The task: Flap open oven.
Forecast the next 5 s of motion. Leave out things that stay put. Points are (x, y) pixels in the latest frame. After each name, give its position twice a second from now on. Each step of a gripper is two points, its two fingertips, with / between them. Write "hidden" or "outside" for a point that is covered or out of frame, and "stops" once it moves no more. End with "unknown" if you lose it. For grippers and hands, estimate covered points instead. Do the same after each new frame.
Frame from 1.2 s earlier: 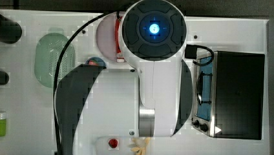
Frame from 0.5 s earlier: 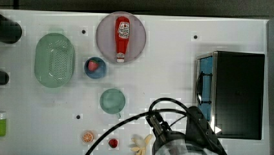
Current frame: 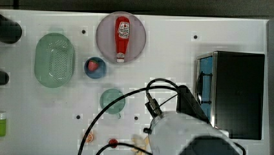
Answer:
blue oven door with black handle: (205, 88) (205, 88) (205, 88) (205, 88) (205, 88) (205, 88) (199, 88) (188, 87) (183, 86) stops
gripper: (163, 125)/(158, 115) (182, 106)/(175, 100) (215, 96)/(208, 94) (220, 97)/(212, 96) (211, 94)/(204, 94) (213, 94)/(206, 94) (203, 90)/(196, 91) (180, 87)/(174, 88) (167, 91)/(161, 91) (165, 89)/(160, 90) (153, 76)/(147, 72)

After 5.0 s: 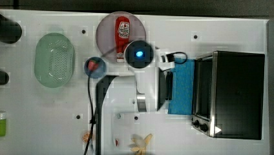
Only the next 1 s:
gripper: (152, 74)/(146, 70) (159, 77)/(151, 70) (159, 81)/(152, 72)

